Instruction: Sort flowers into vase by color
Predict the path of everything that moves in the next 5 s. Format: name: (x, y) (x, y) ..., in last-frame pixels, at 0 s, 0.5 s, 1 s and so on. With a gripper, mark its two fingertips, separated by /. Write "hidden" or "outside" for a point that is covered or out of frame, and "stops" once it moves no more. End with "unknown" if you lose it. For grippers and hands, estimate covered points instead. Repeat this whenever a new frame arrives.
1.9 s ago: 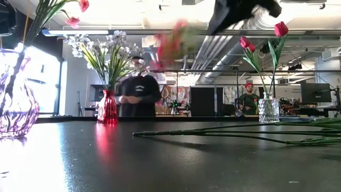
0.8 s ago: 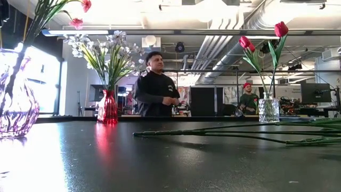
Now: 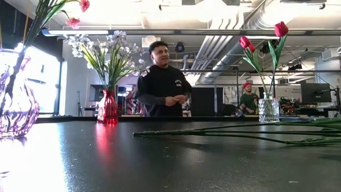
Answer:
purple glass vase: (13, 96) (13, 96) (13, 96) (13, 96) (13, 96) (15, 96) (14, 113) stops
pink flower bunch: (39, 31) (39, 31) (39, 31) (39, 31) (41, 31) (49, 32) (60, 112) (59, 117) stops
pink flower bunch: hidden hidden hidden hidden hidden hidden hidden hidden (65, 28) (88, 32) (121, 40)
right gripper: outside outside outside (150, 13)/(155, 22) (171, 36)/(176, 42) (174, 38)/(178, 45) (176, 37)/(182, 44) (192, 49)/(199, 59) (199, 65)/(207, 83) (216, 61)/(223, 82) (236, 47)/(241, 68)

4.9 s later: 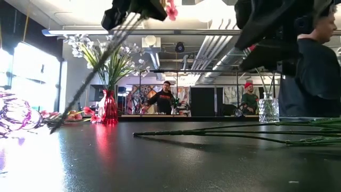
purple glass vase: (15, 113) (15, 113) (15, 113) (15, 113) (15, 113) (16, 114) (17, 114) (55, 85) (92, 56) (110, 44) (100, 58)
pink flower bunch: (59, 117) (59, 117) (59, 117) (59, 117) (59, 117) (63, 117) (68, 117) (119, 91) (169, 66) (204, 47) (215, 39)
pink flower bunch: (118, 38) (131, 48) (155, 105) (140, 122) (140, 122) (140, 122) (140, 122) (148, 122) (157, 122) (163, 122) (163, 122)
left gripper: (163, 20)/(166, 16) (159, 40)/(164, 36) (137, 29)/(146, 14) (58, 61)/(12, 53) (44, 94)/(25, 98) (42, 112)/(25, 112) (40, 131)/(24, 125) (81, 96)/(74, 88) (122, 62)/(124, 50) (142, 46)/(149, 33) (131, 57)/(139, 48)
right gripper: (235, 47)/(240, 69) (239, 48)/(243, 67) (218, 62)/(225, 77) (220, 77)/(229, 89) (230, 82)/(238, 93) (234, 83)/(238, 98) (239, 84)/(238, 102) (216, 56)/(218, 77) (193, 27)/(199, 52) (179, 16)/(186, 37) (179, 30)/(183, 38)

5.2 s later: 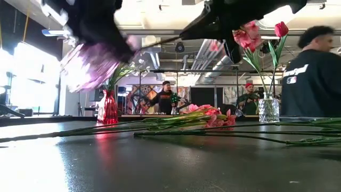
purple glass vase: (96, 63) (61, 82) (33, 64) (32, 59) (41, 65) (63, 96) (66, 97) (60, 97) stops
pink flower bunch: (220, 35) (217, 37) (216, 40) (214, 42) (212, 43) (212, 43) (213, 42) (214, 37) (211, 20) (198, 11) (189, 8)
pink flower bunch: (163, 122) (164, 122) (166, 122) (165, 122) (165, 122) (165, 122) (167, 122) (172, 121) (168, 122) stops
left gripper: (127, 62)/(134, 53) (96, 76)/(104, 68) (72, 54)/(75, 44) (68, 46)/(69, 36) (67, 47)/(68, 37) (67, 64)/(66, 51) (72, 60)/(72, 48) (84, 47)/(86, 35) (92, 21)/(93, 16) (129, 12)/(130, 9) (163, 12)/(163, 9)
right gripper: (180, 35)/(182, 39) (204, 62)/(206, 66) (198, 58)/(201, 62) (196, 58)/(199, 61) (196, 58)/(199, 61) (196, 58)/(199, 61) (198, 58)/(201, 62) (199, 57)/(202, 61) (185, 32)/(188, 36) (177, 12)/(179, 15) (168, 0)/(173, 2)

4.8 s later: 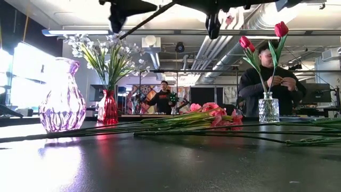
pink flower bunch: (189, 8) (189, 8) (188, 8) (139, 9) (89, 10) (81, 12) (84, 15) (93, 17) (105, 20) (96, 21) (74, 20)
left gripper: (156, 9)/(157, 6) (173, 17)/(172, 13) (174, 7)/(174, 4) outside outside outside outside outside outside outside outside
right gripper: (172, 0)/(175, 3) (163, 0)/(172, 2) (163, 0)/(170, 2) outside outside outside outside outside outside outside outside

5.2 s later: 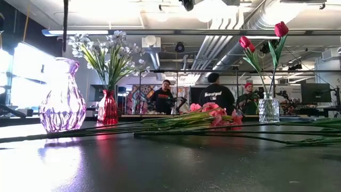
pink flower bunch: (66, 20) (71, 25) (76, 29) (80, 31) (89, 32) (93, 31) (93, 30) (91, 31) stops
flower bunch with long green stems: (277, 133) (277, 133) (277, 133) (277, 133) (277, 133) (277, 133) (277, 133) (277, 134) (277, 133) (272, 125) (192, 70)
left gripper: outside outside (86, 9)/(80, 1) outside (61, 11)/(53, 4) outside outside outside outside outside outside
right gripper: outside outside (161, 28)/(169, 39) (170, 46)/(178, 57) (210, 67)/(218, 73) (273, 96)/(278, 96) (340, 133)/(340, 128) (329, 148)/(327, 131) (321, 144)/(308, 130) (326, 131)/(313, 123) outside

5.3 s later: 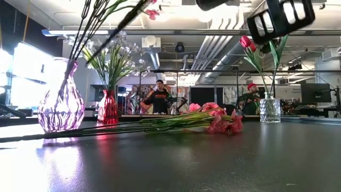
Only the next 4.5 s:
flower bunch with long green stems: (123, 26) (79, 12) (73, 7) hidden hidden hidden hidden hidden hidden hidden

